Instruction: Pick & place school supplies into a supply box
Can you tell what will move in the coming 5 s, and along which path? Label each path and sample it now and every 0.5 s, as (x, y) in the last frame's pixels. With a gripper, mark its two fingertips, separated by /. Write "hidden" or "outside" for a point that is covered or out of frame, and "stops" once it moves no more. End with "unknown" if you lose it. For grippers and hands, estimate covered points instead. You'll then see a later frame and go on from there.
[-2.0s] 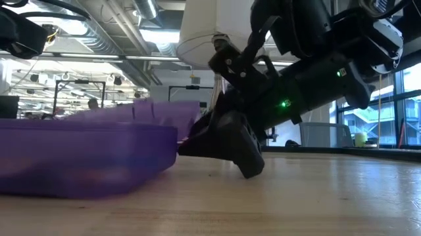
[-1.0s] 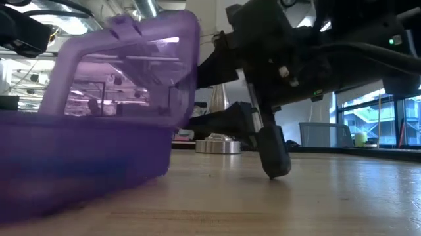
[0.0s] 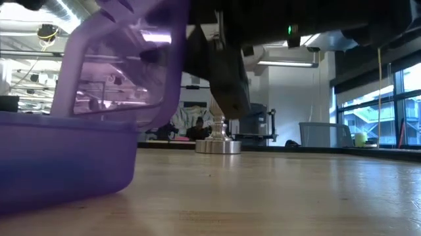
purple plastic supply box: (67, 130) (59, 125) (51, 121) (50, 140) (50, 141) (51, 142) (51, 143) (51, 143) (58, 140) (71, 135) (67, 140)
robot's left gripper: outside (20, 25)/(21, 21) outside outside outside outside outside outside outside outside outside
robot's right gripper: (141, 58)/(147, 25) outside outside outside/(92, 31) (99, 50)/(132, 118) (127, 89)/(153, 149) (58, 32)/(117, 143) (88, 141)/(130, 169) (137, 170)/(159, 171) (167, 158)/(182, 155) (198, 89)/(210, 96)

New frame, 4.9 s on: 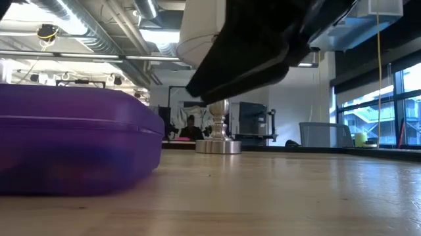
robot's left gripper: outside outside (14, 79)/(10, 75) (12, 96)/(8, 93) (10, 99)/(7, 96) outside outside outside (115, 15)/(114, 12) (102, 27)/(100, 24) (101, 43)/(99, 41)
robot's right gripper: (189, 96)/(202, 103) (202, 76)/(216, 86) (201, 75)/(215, 88) (202, 75)/(216, 88) (202, 76)/(216, 89) (202, 77)/(216, 89) (227, 16)/(234, 34) (298, 29)/(296, 45) (300, 48)/(298, 59) (318, 46)/(313, 59) (329, 48)/(323, 61)

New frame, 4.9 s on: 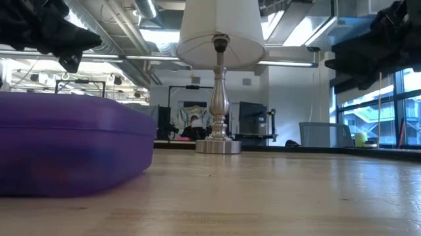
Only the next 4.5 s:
robot's left gripper: (101, 40)/(100, 38) (104, 56)/(103, 54) stops
robot's right gripper: (328, 51)/(323, 64) (331, 46)/(325, 59) (334, 51)/(329, 62) (345, 44)/(334, 58) stops

